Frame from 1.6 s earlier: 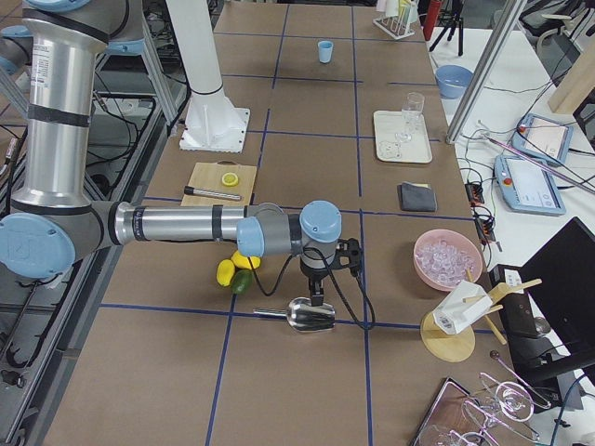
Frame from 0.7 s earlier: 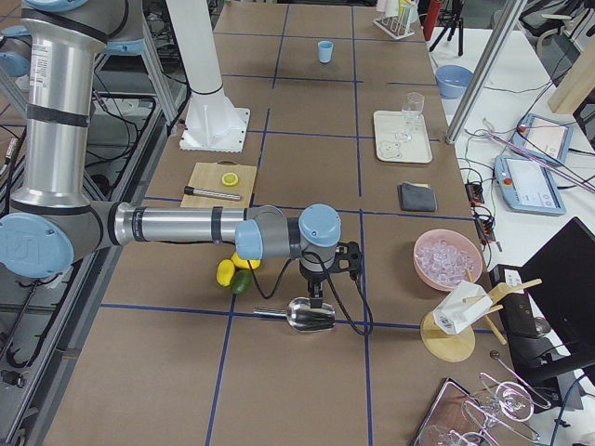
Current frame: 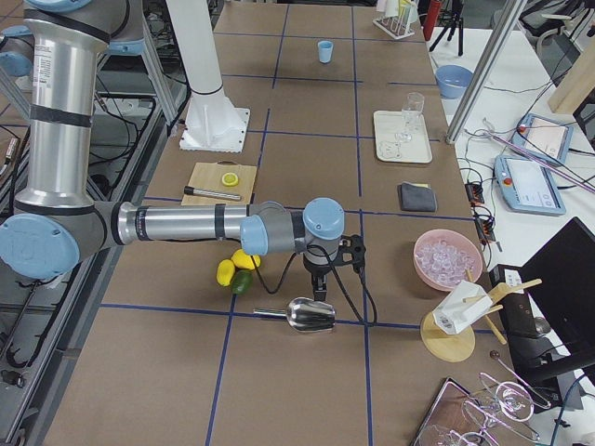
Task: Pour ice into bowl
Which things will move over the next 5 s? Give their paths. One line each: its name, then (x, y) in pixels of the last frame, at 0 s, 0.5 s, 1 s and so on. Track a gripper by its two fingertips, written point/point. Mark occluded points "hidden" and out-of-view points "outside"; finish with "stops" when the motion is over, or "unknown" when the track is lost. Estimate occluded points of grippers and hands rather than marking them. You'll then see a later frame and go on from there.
pale green bowl: hidden hidden hidden (318, 234) (318, 234) (318, 234) (318, 233) (318, 231) (318, 217) (320, 173) (321, 131)
robot's right gripper: (316, 264)/(318, 294) (316, 259)/(319, 289) (319, 251)/(321, 280) (319, 238)/(320, 264) (315, 227)/(314, 251) (314, 230)/(313, 252) (314, 236)/(313, 256) (313, 242)/(313, 251) (316, 235)/(316, 236) (324, 186)/(324, 187) (317, 139)/(317, 139)

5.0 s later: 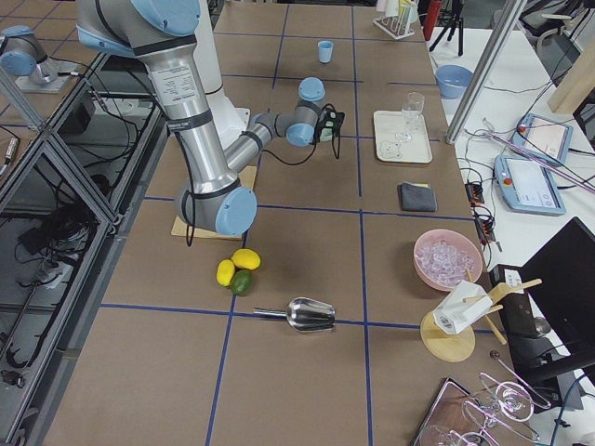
pale green bowl: (321, 131) (319, 126) (317, 122) (315, 117) stops
robot's left gripper: outside outside outside outside outside/(335, 1) (339, 6)/(333, 12) (334, 12)/(329, 19) (323, 29)/(320, 37) (319, 31)/(317, 39) (315, 35)/(313, 43) (314, 41)/(312, 49)
robot's right gripper: (317, 140)/(317, 141) (311, 117)/(310, 118) (307, 123)/(307, 124) (310, 120)/(307, 125) (324, 100)/(315, 119) (328, 112)/(319, 131) stops

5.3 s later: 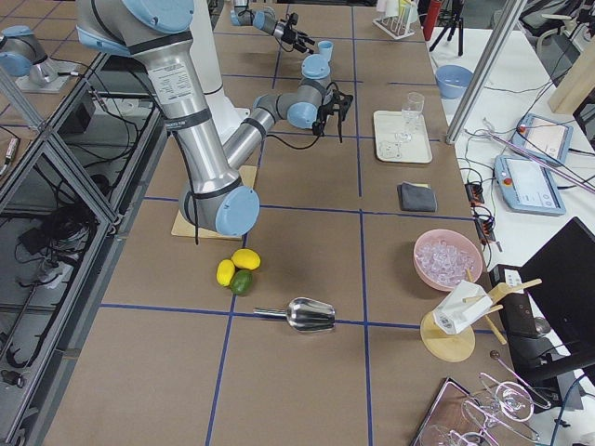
robot's left gripper: (315, 42)/(314, 51) (316, 46)/(315, 55) (316, 50)/(315, 59) (318, 49)/(318, 58) (321, 48)/(321, 58) (325, 50)/(326, 60) (329, 49)/(329, 59) (332, 49)/(333, 59) (334, 50)/(335, 57) (336, 46)/(336, 54) (341, 48)/(338, 57)

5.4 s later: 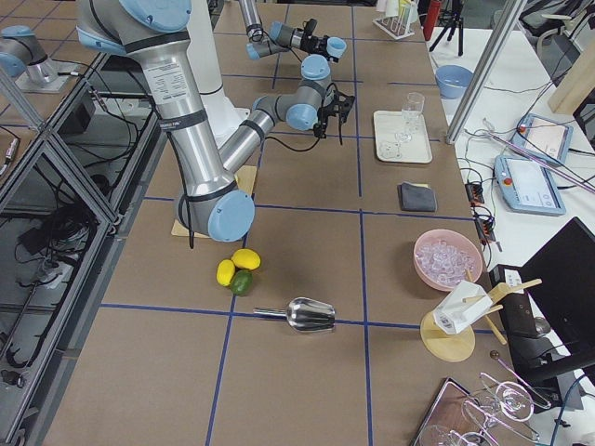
robot's left gripper: (343, 50)/(338, 60) (337, 64)/(331, 75) (330, 75)/(323, 88) (328, 81)/(320, 93) (323, 87)/(316, 96) (321, 91)/(313, 98) (321, 92)/(314, 98) (321, 91)/(314, 97) (323, 84)/(315, 93) (324, 76)/(317, 90) (321, 73)/(318, 85)

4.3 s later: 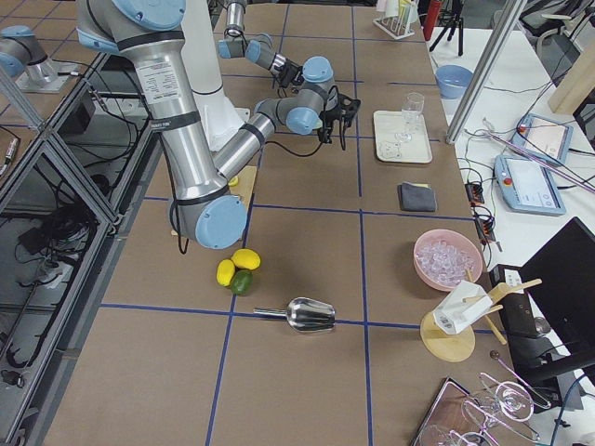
robot's left gripper: (324, 79)/(316, 91) (323, 74)/(318, 87) (320, 71)/(318, 82) (320, 63)/(320, 73) (324, 53)/(324, 62) (326, 46)/(326, 53) (327, 44)/(328, 51) (329, 42)/(330, 49) (330, 45)/(331, 52) stops

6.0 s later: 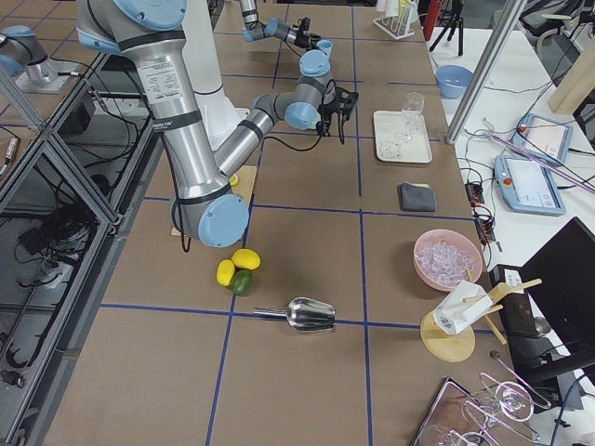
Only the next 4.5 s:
robot's left gripper: (327, 44)/(326, 54) (320, 48)/(317, 58) (313, 47)/(308, 56) (305, 41)/(298, 49) (305, 30)/(297, 39) (319, 21)/(311, 31) (342, 8)/(335, 18) outside/(341, 5) stops
robot's right gripper: (338, 114)/(328, 135) (337, 110)/(328, 132) (337, 112)/(328, 133) (337, 111)/(327, 132) (330, 107)/(321, 128) (316, 100)/(308, 121) (308, 102)/(301, 120) (313, 110)/(306, 126) (314, 117)/(307, 133) (312, 121)/(308, 132)

